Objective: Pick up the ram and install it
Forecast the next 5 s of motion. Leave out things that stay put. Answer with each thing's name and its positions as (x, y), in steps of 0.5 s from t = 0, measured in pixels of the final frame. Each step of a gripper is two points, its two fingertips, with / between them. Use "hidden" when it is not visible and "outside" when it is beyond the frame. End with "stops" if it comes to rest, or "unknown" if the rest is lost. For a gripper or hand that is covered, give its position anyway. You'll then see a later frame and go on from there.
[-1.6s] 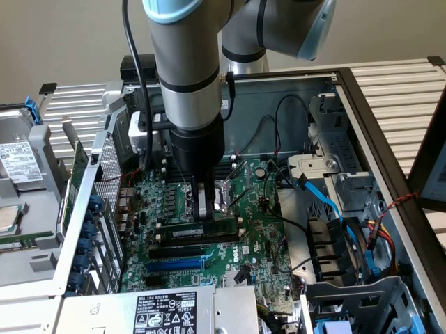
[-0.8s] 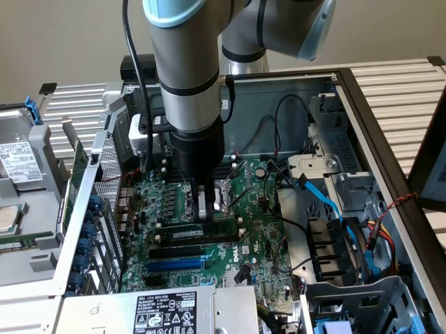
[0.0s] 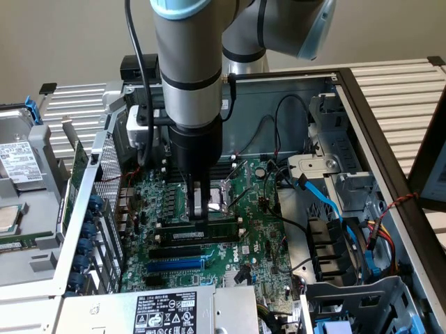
black two-finger gripper: (201, 229)/(201, 221) (201, 223)/(201, 216) (200, 221)/(200, 212) (200, 220)/(200, 210) (199, 218)/(199, 209) (197, 214)/(197, 212) (197, 217)/(197, 214) (197, 219)/(197, 216) (197, 220)/(197, 218) stops

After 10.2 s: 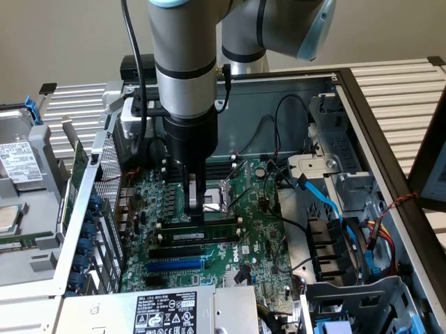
black two-finger gripper: (197, 224)/(197, 221) (197, 217)/(197, 214) stops

